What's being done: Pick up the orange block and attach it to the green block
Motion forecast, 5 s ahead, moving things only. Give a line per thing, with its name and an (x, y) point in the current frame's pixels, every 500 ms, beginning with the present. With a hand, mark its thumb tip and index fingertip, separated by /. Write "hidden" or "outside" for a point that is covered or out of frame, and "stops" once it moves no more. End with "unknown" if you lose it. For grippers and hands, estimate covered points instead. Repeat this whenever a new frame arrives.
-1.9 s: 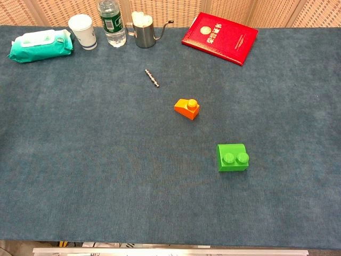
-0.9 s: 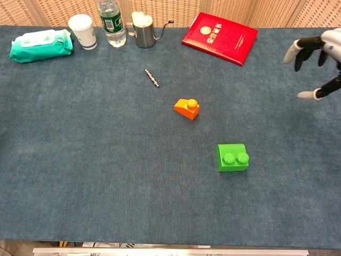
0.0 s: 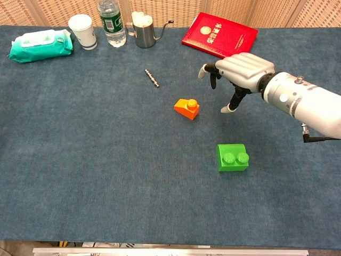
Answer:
orange block: (187, 109) (187, 109) (183, 111) (181, 114) (180, 115) (181, 115) (192, 112) (226, 119) (247, 138) (246, 151) (241, 159)
five-fingered robot hand: (222, 111)/(200, 77) (208, 119)/(185, 88) (194, 125)/(170, 96) (190, 124)/(168, 98) (190, 122)/(175, 104) (189, 119)/(178, 106) (201, 116)/(189, 104) (236, 124)/(224, 109) (256, 145)/(245, 129) (255, 158)/(244, 141) (250, 166)/(240, 149)

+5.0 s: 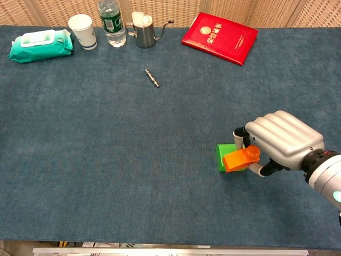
orange block: (241, 159) (241, 173) (248, 164) (251, 154) (248, 145) (246, 142) stops
green block: (232, 157) (232, 157) (232, 155) (230, 148) stops
five-fingered robot hand: (250, 166)/(240, 149) (251, 179)/(238, 163) (258, 170)/(246, 154) (261, 159)/(250, 143) (258, 151)/(246, 135) (255, 148)/(244, 133) stops

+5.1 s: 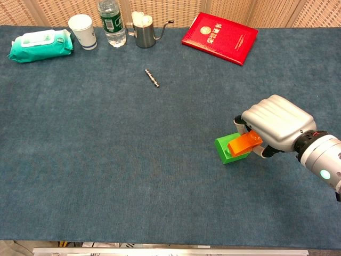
five-fingered robot hand: (255, 149)/(243, 134) (254, 149)/(243, 134) (254, 149)/(243, 134) (254, 150)/(243, 135) (255, 152)/(243, 137) (255, 153)/(243, 138) (255, 153)/(243, 139) (255, 154)/(243, 140) (257, 155)/(236, 130) (266, 147)/(236, 102) (277, 134)/(249, 81)

